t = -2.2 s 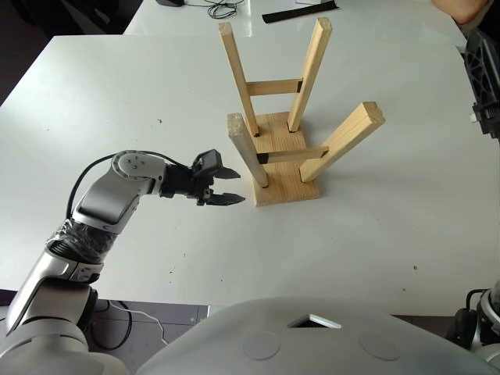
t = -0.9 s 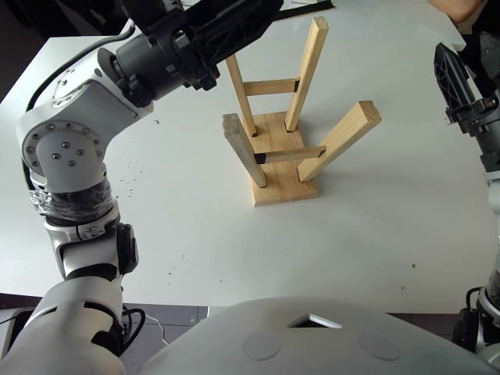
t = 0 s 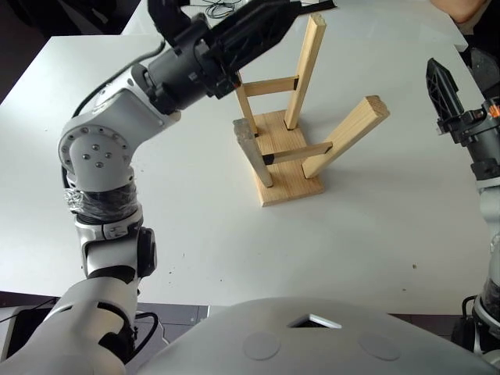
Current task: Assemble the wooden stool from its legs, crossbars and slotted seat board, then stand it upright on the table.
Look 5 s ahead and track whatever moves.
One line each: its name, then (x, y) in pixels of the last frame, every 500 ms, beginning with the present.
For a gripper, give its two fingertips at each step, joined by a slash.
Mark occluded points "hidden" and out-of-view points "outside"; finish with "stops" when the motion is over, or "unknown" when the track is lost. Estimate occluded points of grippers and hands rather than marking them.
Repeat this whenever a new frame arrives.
wooden stool: (291, 129) (291, 130) (291, 143) (294, 163) (245, 159) (246, 159) (249, 165) (263, 167) (282, 164) (283, 163) (297, 160)
left gripper: (287, 0)/(302, 4) (262, 93)/(272, 112) (284, 148)/(287, 171) (318, 173)/(324, 196) (211, 180)/(215, 191) (190, 164)/(195, 175) (192, 158)/(197, 171) (204, 173)/(209, 186) (216, 184)/(220, 195) (217, 195)/(221, 206) (220, 198)/(222, 206)
right gripper: (431, 58)/(445, 70) (460, 63)/(469, 68) (365, 198)/(387, 178) (353, 198)/(368, 173) (359, 227)/(378, 213) (333, 228)/(348, 210) (311, 235)/(325, 216) (316, 218)/(331, 201) (334, 190)/(352, 173) (337, 209)/(354, 196) (343, 223)/(358, 210)

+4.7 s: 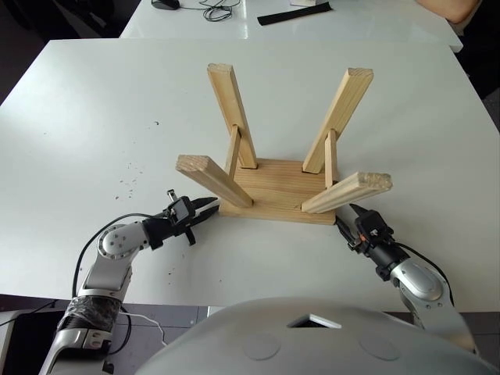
wooden stool: (282, 161) (306, 159) (295, 166) (290, 176) (287, 180) (287, 180) (287, 180) (286, 180) (292, 175) (302, 167) (309, 150)
left gripper: (218, 198)/(220, 205) (221, 198)/(223, 207) (212, 215)/(213, 226) (204, 214)/(206, 227) (201, 213)/(201, 227) (208, 212)/(208, 229) (216, 213)/(222, 236) (224, 215)/(231, 236) (224, 214)/(232, 232) (217, 200)/(227, 218) (216, 179)/(226, 184)
right gripper: (335, 216)/(349, 204) (348, 227)/(363, 213) (370, 224)/(384, 204) (369, 227)/(386, 207) (359, 239)/(375, 217) (344, 246)/(359, 222) (333, 247)/(351, 222) (328, 245)/(346, 225) (334, 245)/(349, 231) (361, 243)/(373, 229) (395, 223)/(403, 211)

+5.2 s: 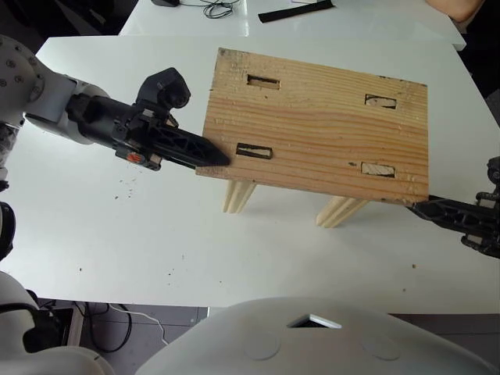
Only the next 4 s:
wooden stool: (309, 138) (298, 126) stops
left gripper: (219, 170)/(230, 162) (229, 167)/(234, 153) (180, 180)/(184, 180) (191, 157)/(209, 165) (202, 128)/(222, 135) (202, 121)/(221, 126) (198, 120)/(217, 123) (205, 117)/(223, 120) (203, 112)/(221, 116)
right gripper: (406, 206)/(414, 196) (382, 191)/(387, 191) (402, 205)/(407, 206) (399, 167)/(421, 167) (369, 137)/(392, 135) (352, 129)/(375, 127) (344, 123)/(366, 121) (339, 121)/(360, 119) (342, 125)/(363, 123)

